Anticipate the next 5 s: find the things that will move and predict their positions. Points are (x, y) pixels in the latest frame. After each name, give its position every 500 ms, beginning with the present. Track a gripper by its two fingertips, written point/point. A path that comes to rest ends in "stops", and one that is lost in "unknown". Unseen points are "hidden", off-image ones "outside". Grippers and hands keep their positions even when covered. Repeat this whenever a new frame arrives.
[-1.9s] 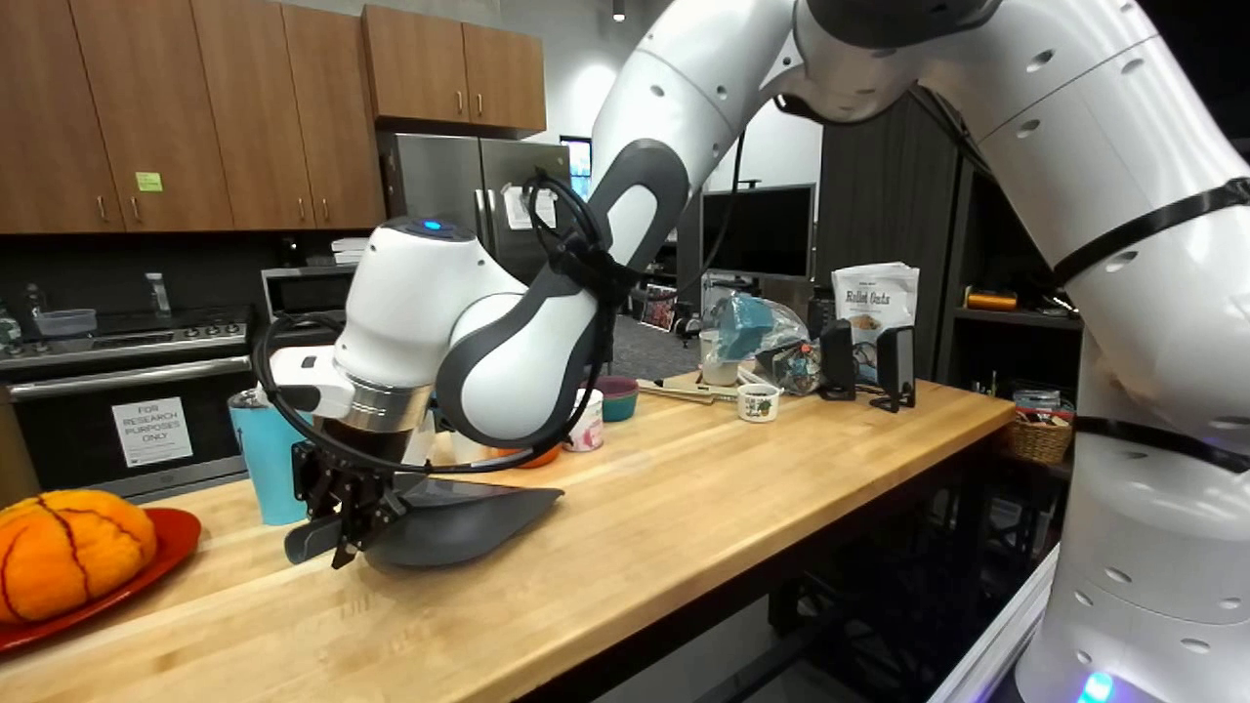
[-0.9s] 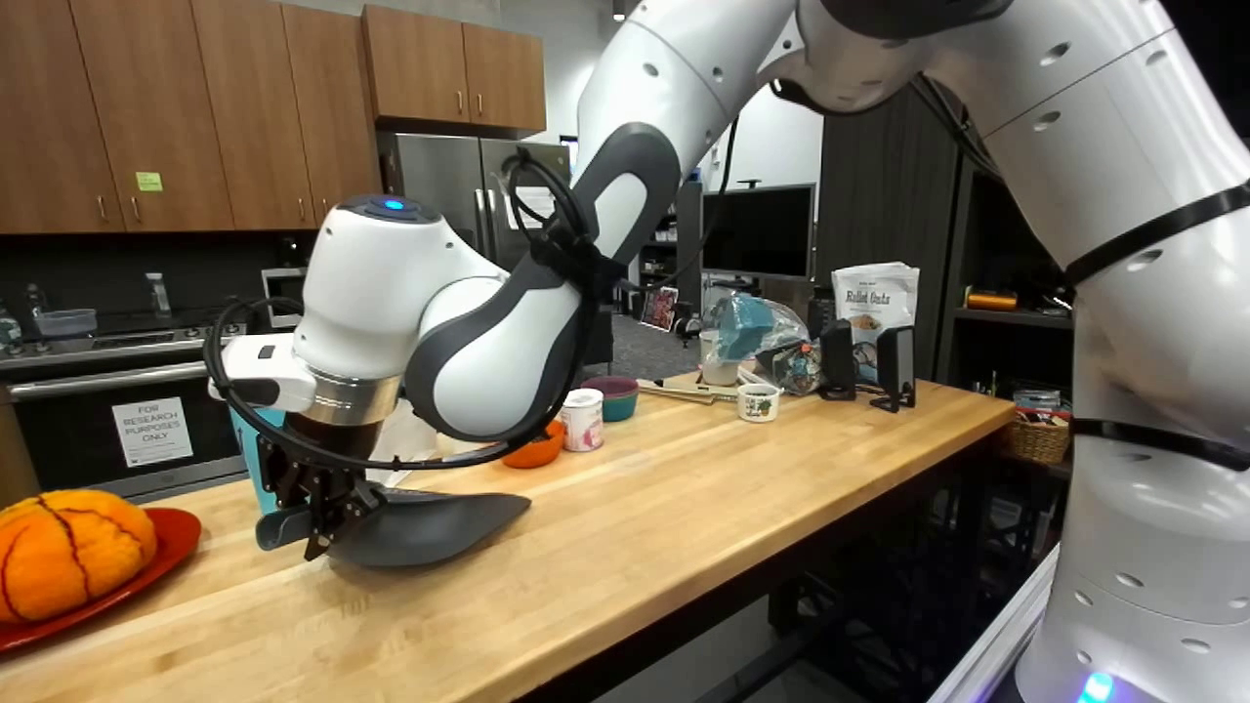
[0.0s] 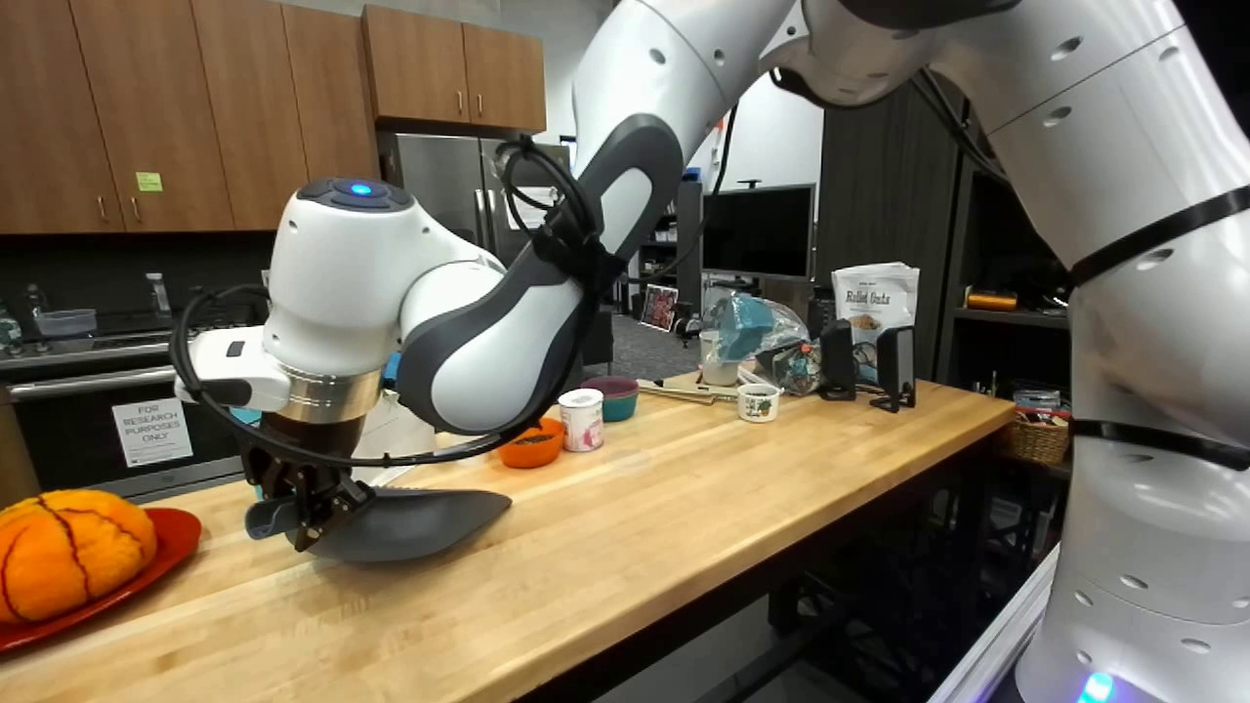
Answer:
dark gray plastic scoop: (385, 525) (365, 551) stops
gripper: (280, 523)/(306, 541) (265, 521)/(301, 546) (241, 496)/(309, 546) (237, 479)/(301, 533) (224, 457)/(292, 509) (223, 489)/(293, 536) (232, 521)/(304, 563) (235, 534)/(308, 573) (237, 555)/(303, 587) (249, 569)/(270, 581) (250, 564)/(268, 574)

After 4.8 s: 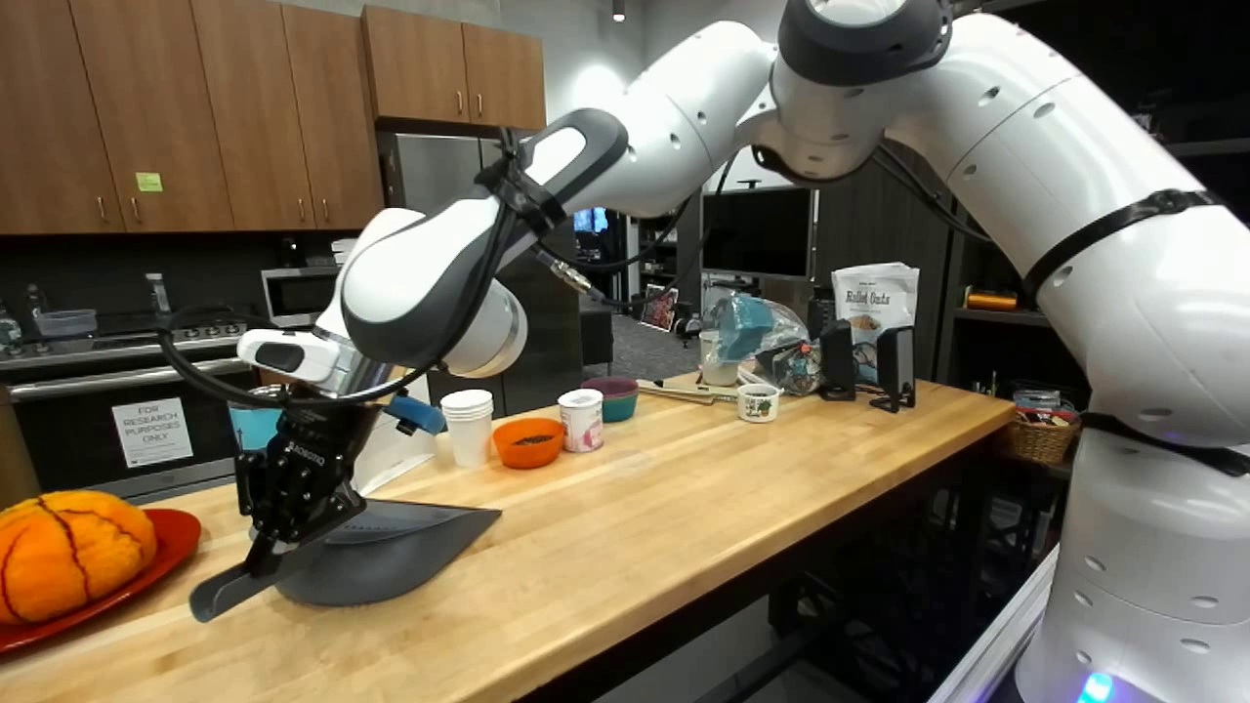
gripper: (258, 570)/(263, 573) (238, 554)/(279, 577) (237, 539)/(311, 577) (242, 555)/(287, 576) (249, 558)/(276, 572) (239, 541)/(290, 568) (232, 530)/(304, 569) (230, 550)/(303, 585) (237, 576)/(269, 591) (239, 568)/(266, 581) (233, 553)/(260, 567)

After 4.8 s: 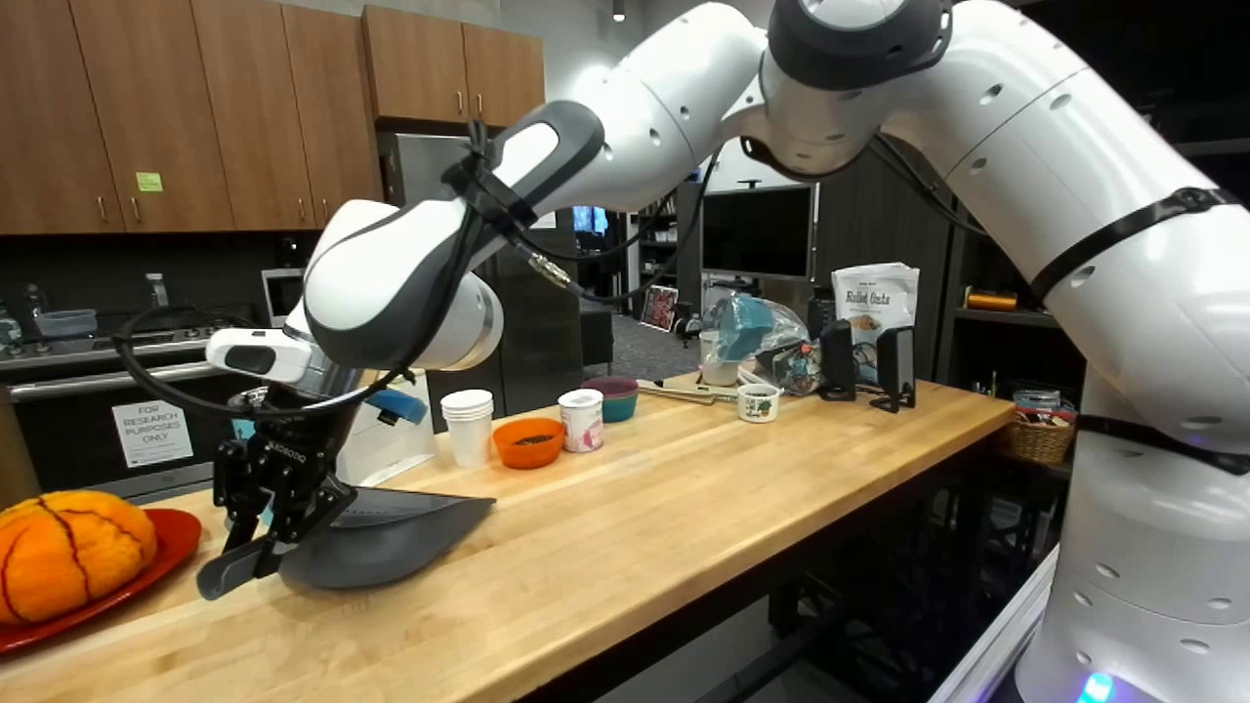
dark gray plastic scoop: (357, 539) (349, 525) (346, 516) (347, 506) (334, 517) (353, 501) (372, 484) (396, 466) (440, 442) (485, 419) (489, 449)
gripper: (238, 558)/(265, 571) (226, 551)/(253, 565) (224, 551)/(253, 564) (220, 550)/(251, 562) (194, 568)/(226, 580) (184, 594)/(216, 607) (231, 557)/(261, 569) (264, 516)/(292, 528) (315, 479)/(338, 493) (368, 445)/(389, 459) (416, 410)/(435, 424)

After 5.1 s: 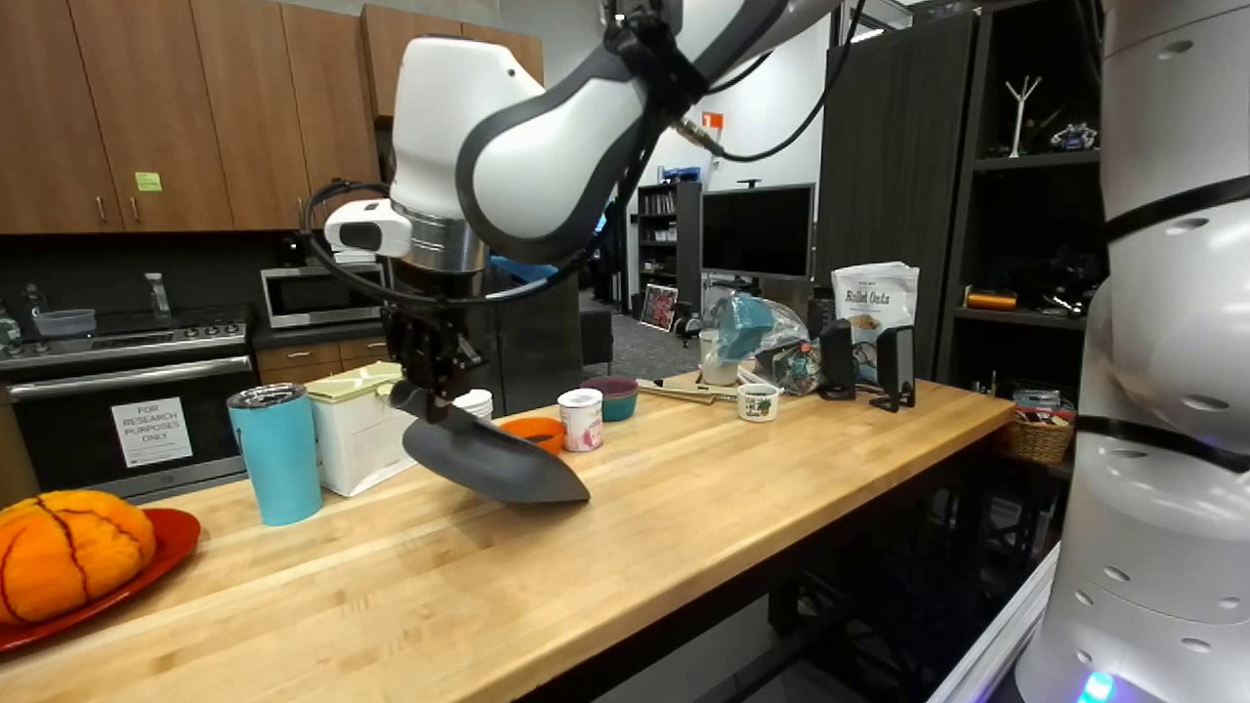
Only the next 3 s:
dark gray plastic scoop: (488, 455) (496, 446) (494, 451) (465, 479) (446, 502) (433, 522) (420, 543)
white marker with purple cap: hidden (593, 480) (615, 478) (617, 481) (622, 486) (628, 492) (635, 498)
gripper: (417, 406)/(436, 420) (432, 396)/(450, 411) (427, 403)/(446, 419) (391, 444)/(415, 460) (349, 489)/(379, 502) (335, 531)/(390, 550) (277, 512)/(368, 542)

